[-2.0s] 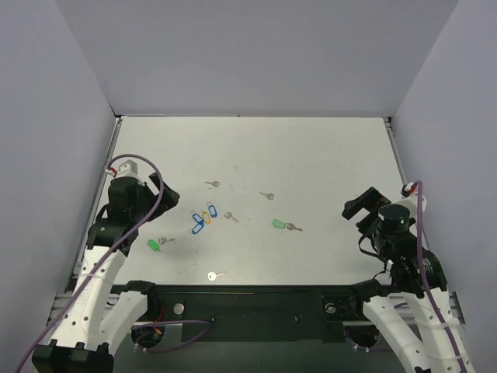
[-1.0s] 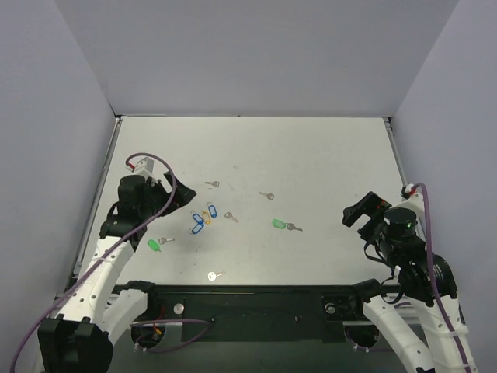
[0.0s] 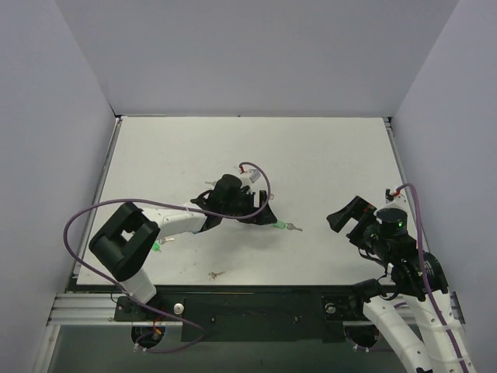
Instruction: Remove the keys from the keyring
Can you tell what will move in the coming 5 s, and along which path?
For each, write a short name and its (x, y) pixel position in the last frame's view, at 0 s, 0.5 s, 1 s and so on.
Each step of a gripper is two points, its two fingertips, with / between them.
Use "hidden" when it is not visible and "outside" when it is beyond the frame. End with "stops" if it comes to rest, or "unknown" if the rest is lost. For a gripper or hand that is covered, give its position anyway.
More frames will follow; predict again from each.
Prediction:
keyring with green tag and keys: (286, 225) (286, 225) (286, 225) (286, 225) (286, 225) (288, 223) (292, 218) (290, 208) (283, 194) (276, 187) (270, 187)
robot's left gripper: (259, 217)/(276, 220) (266, 219)/(281, 221) (271, 221)/(283, 223) (277, 224)/(285, 225) (280, 224)/(285, 226) (284, 226)/(284, 226) (290, 217)/(290, 217) (293, 204)/(293, 204) (283, 188)/(283, 188) (274, 182)/(274, 182) (266, 180)/(266, 180)
robot's right gripper: (329, 217)/(353, 232) (327, 217)/(352, 232) (327, 217)/(352, 232) (327, 217)/(352, 232) (327, 217)/(351, 232) (327, 217)/(351, 232) (327, 212)/(348, 230) (328, 180)/(332, 196) (318, 158)/(314, 164) (271, 178)/(268, 174) (262, 185)/(259, 178)

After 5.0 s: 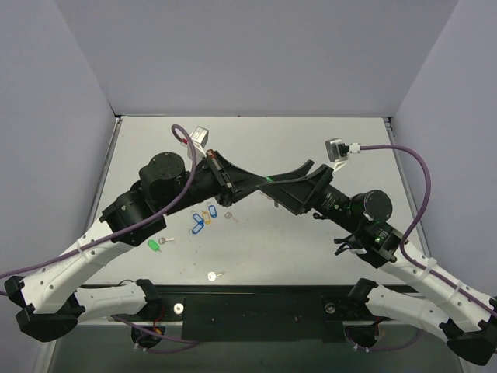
keyring with green tag and keys: (269, 186) (257, 182) (255, 180) (252, 180) (251, 182) (250, 182) (247, 184) (249, 200) (260, 241) (257, 263) (250, 262)
robot's left gripper: (266, 180)/(266, 180) (249, 178)/(249, 178) (247, 176)/(247, 176) (245, 175)/(245, 175) (244, 175)/(244, 175) (242, 174)/(242, 174) (237, 179)/(238, 172) (224, 189)/(230, 180) (219, 203)/(227, 206) (238, 230)/(241, 239) (236, 239)/(236, 252)
robot's right gripper: (261, 185)/(259, 178) (260, 187)/(257, 180) (258, 187)/(256, 181) (252, 184)/(253, 182) (251, 185)/(252, 184) (251, 186)/(251, 185) (249, 187)/(250, 187) (253, 201)/(253, 201) (261, 246)/(262, 245) (259, 266)/(259, 265) (253, 265)/(253, 263)

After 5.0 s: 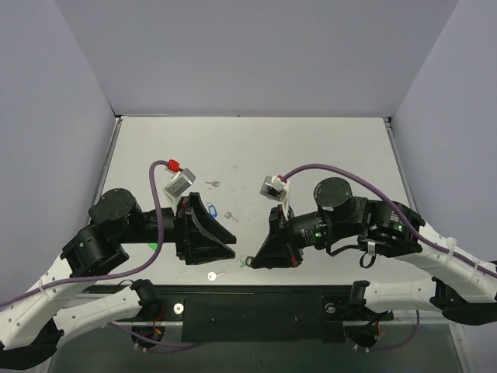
keyring with green tag and keys: (249, 262) (244, 248) (240, 239) (243, 244) (247, 242) (247, 245) (247, 247) (246, 248) (246, 248) (245, 248) (242, 245)
robot's left gripper: (236, 239)/(236, 252) (238, 241)/(238, 247) (234, 230)/(233, 234) (234, 225)/(233, 228) (240, 227)/(240, 229) (235, 225)/(236, 229) (238, 228)/(238, 234) (240, 234)/(241, 238) (241, 235)/(241, 237) (241, 236)/(241, 236) (237, 233)/(237, 233)
robot's right gripper: (252, 265)/(253, 263) (243, 250)/(244, 249) (240, 240)/(241, 240) (243, 244)/(244, 244) (247, 243)/(247, 243) (247, 246)/(248, 245) (248, 248)/(248, 247) (247, 248)/(248, 247) (245, 248)/(245, 248) (245, 249)/(246, 247) (239, 246)/(243, 242)

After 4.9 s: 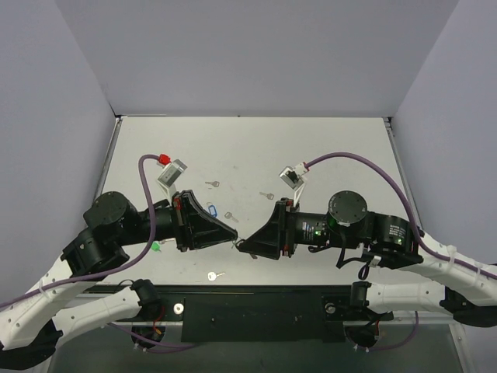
keyring with green tag and keys: (242, 246) (241, 243) (241, 245) (241, 246) (242, 246) (260, 252) (260, 249) (255, 236) (254, 231) (252, 232) (253, 236)
robot's left gripper: (237, 233)/(237, 233) (237, 229)/(237, 229) (237, 228)/(237, 228) (236, 228)/(236, 228) (235, 229)/(236, 231) (231, 227)/(233, 235) (236, 226)/(234, 233) (240, 220)/(240, 225) (245, 223)/(245, 226) (246, 221)/(246, 223) (250, 223)/(250, 223)
robot's right gripper: (240, 246)/(244, 242) (239, 242)/(241, 239) (239, 240)/(240, 238) (236, 240)/(237, 239) (237, 242)/(238, 241) (256, 249)/(256, 248) (256, 245)/(256, 243) (251, 231)/(251, 230) (250, 226)/(251, 225) (249, 228)/(249, 227) (250, 230)/(250, 229)

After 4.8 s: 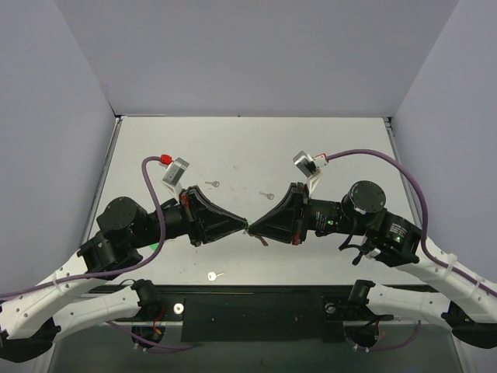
keyring with green tag and keys: (252, 233) (254, 242) (253, 253) (253, 256) (252, 254) (252, 253) (253, 252) (253, 252) (254, 254) (257, 260) (259, 263)
robot's left gripper: (248, 222)/(248, 222) (251, 229)/(251, 229) (249, 242)/(249, 242) (243, 241)/(248, 252) (240, 232)/(243, 239) (246, 231)/(247, 234) (248, 233)/(249, 236) (250, 237)/(250, 237) (252, 237)/(252, 237) (255, 246)/(255, 246) (254, 242)/(258, 249)
robot's right gripper: (249, 229)/(249, 228) (251, 236)/(252, 235) (250, 248)/(251, 246) (250, 250)/(250, 249) (251, 248)/(251, 247) (250, 247)/(251, 246) (251, 244)/(251, 243) (251, 243)/(251, 242) (251, 243)/(252, 242) (255, 252)/(255, 251) (256, 255)/(257, 253)

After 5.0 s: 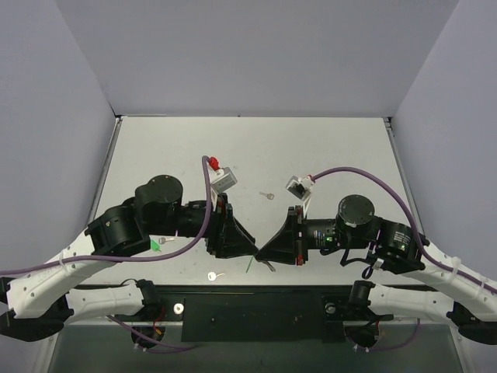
keyring with green tag and keys: (259, 263) (259, 258) (258, 255) (258, 254) (260, 257) (260, 262) (258, 270) (256, 275) (255, 275) (256, 271) (255, 266)
robot's left gripper: (254, 241)/(258, 250) (246, 235)/(249, 242) (253, 234)/(254, 238) (254, 236)/(255, 238) (258, 242)/(258, 242) (258, 249)/(258, 249) (255, 258)/(255, 258) (253, 263)/(253, 263) (251, 263)/(251, 263) (244, 250)/(251, 265) (244, 247)/(248, 254)
robot's right gripper: (257, 255)/(257, 253) (258, 251)/(259, 250) (256, 248)/(257, 247) (257, 246)/(257, 245) (257, 249)/(258, 248) (258, 255)/(259, 253) (256, 263)/(256, 262) (253, 267)/(254, 266) (252, 268)/(253, 266) (253, 264)/(254, 263) (253, 259)/(253, 258)

